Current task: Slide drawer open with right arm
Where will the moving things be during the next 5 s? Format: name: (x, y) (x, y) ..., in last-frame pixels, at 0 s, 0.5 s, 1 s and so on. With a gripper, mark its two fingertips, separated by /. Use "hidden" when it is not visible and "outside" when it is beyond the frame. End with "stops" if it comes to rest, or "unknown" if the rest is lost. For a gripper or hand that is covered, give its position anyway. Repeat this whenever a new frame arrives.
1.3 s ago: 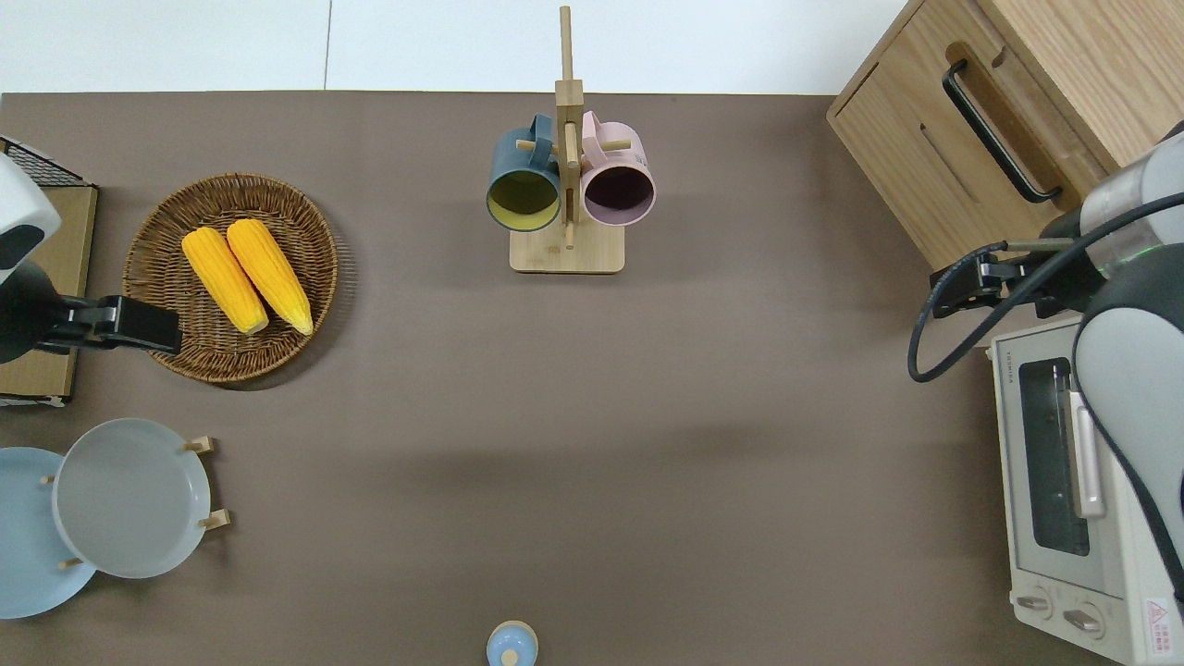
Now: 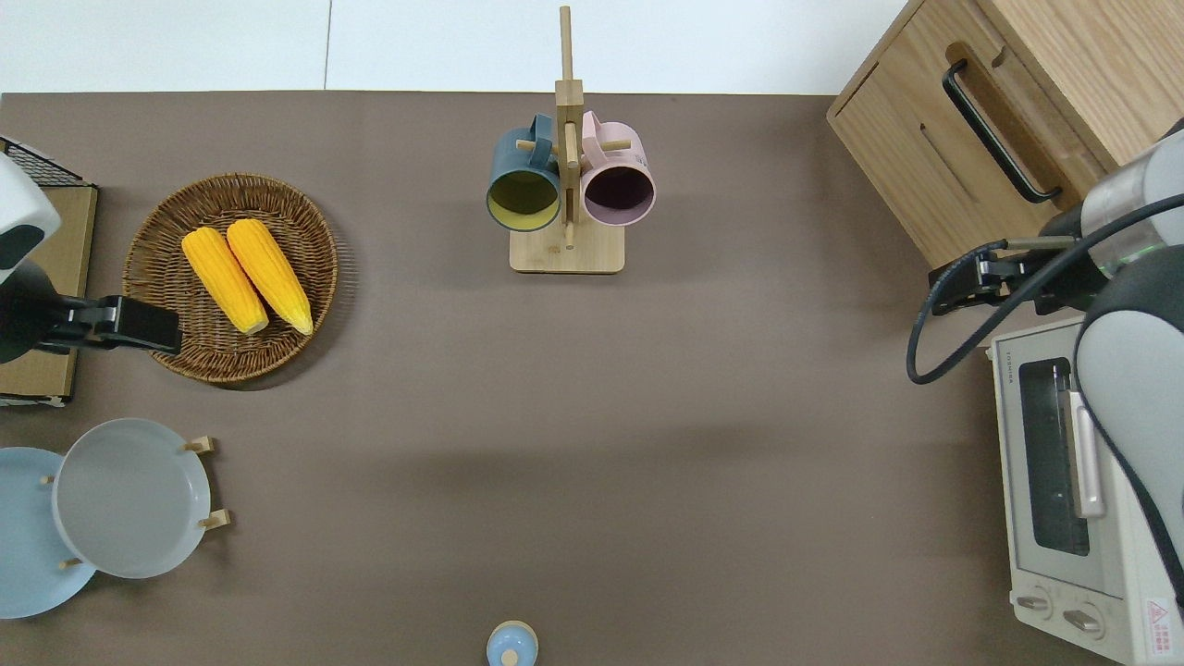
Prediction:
robot's right gripper: (1037, 304)/(941, 304) (1031, 303)/(933, 305) (1041, 283)/(931, 303) (1032, 239)/(923, 275) (1008, 161)/(909, 208) (965, 129)/(890, 180) (929, 142)/(875, 186) (926, 148)/(877, 189) (945, 130)/(900, 171) (969, 114)/(925, 156) (995, 97)/(949, 140)

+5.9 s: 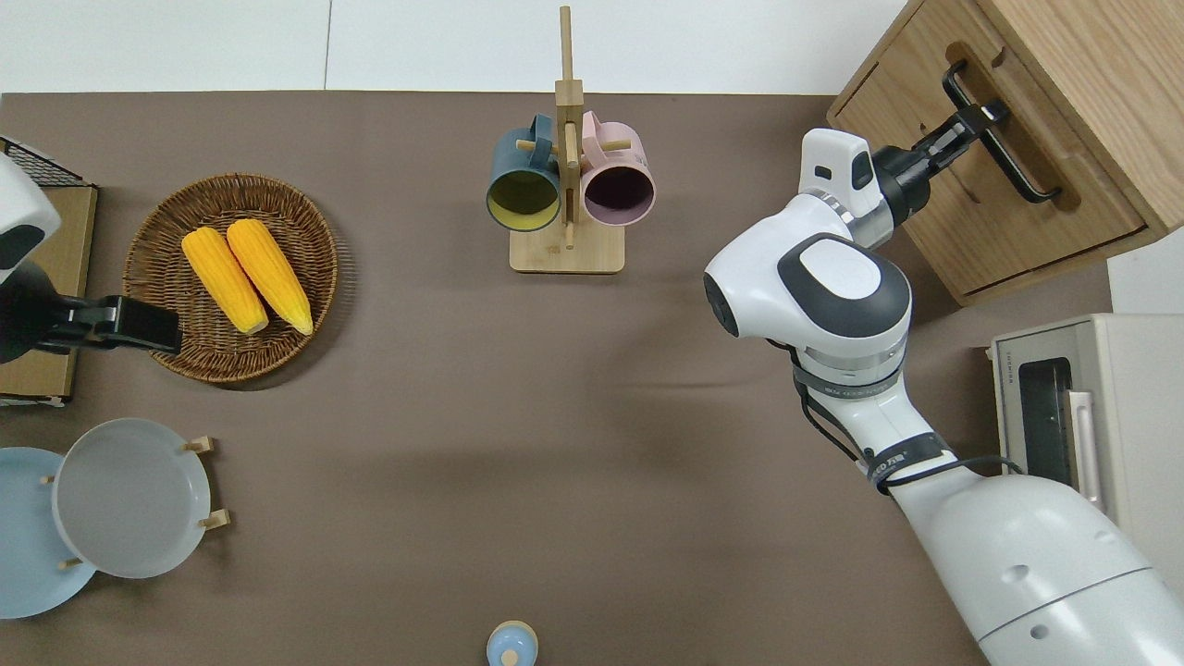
wooden drawer with black handle: (1110, 81) (1108, 81) (1074, 100) (1021, 131) (961, 166) (927, 186) stops
robot's right gripper: (1005, 99)/(991, 111) (1002, 100)/(992, 109) (971, 117)/(961, 125) (902, 157)/(894, 164) (841, 191)/(835, 198) (803, 214)/(797, 220) (798, 217)/(793, 223) (793, 221)/(788, 228) (794, 207)/(767, 238) (744, 224)/(718, 253) (719, 254)/(672, 282)

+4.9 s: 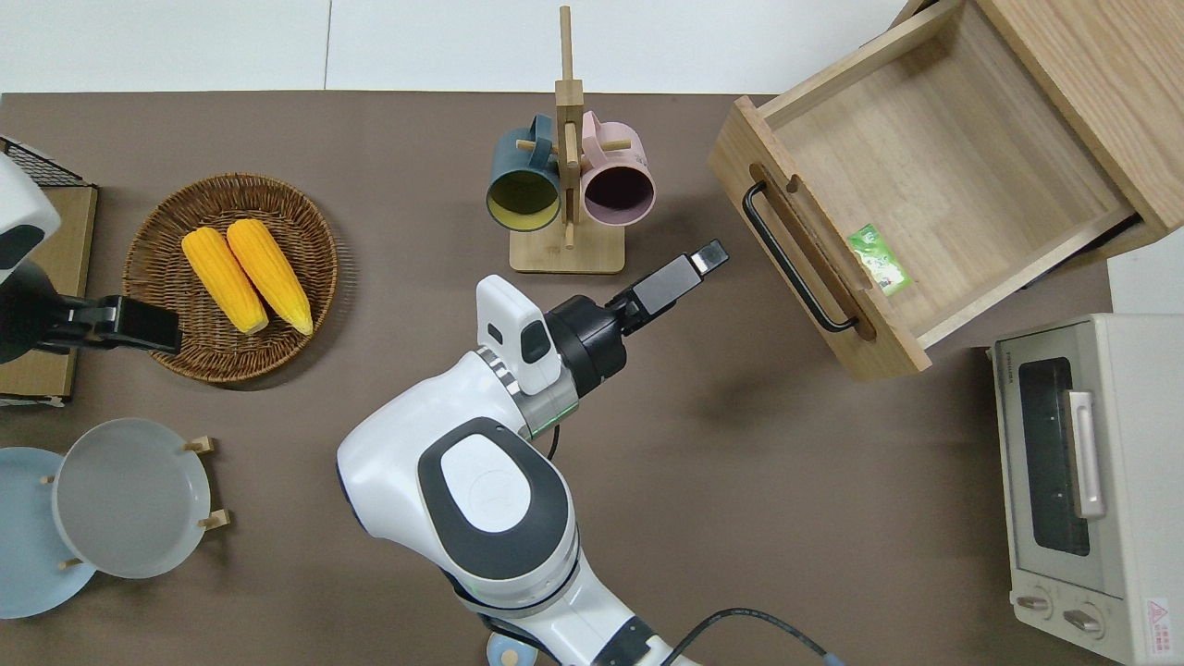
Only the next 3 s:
robot's right gripper: (721, 249)/(679, 277) (758, 272)/(680, 300) (866, 266)/(759, 290) (973, 261)/(858, 268) (1060, 253)/(961, 253) (1054, 262)/(958, 262) (1056, 262)/(960, 262)

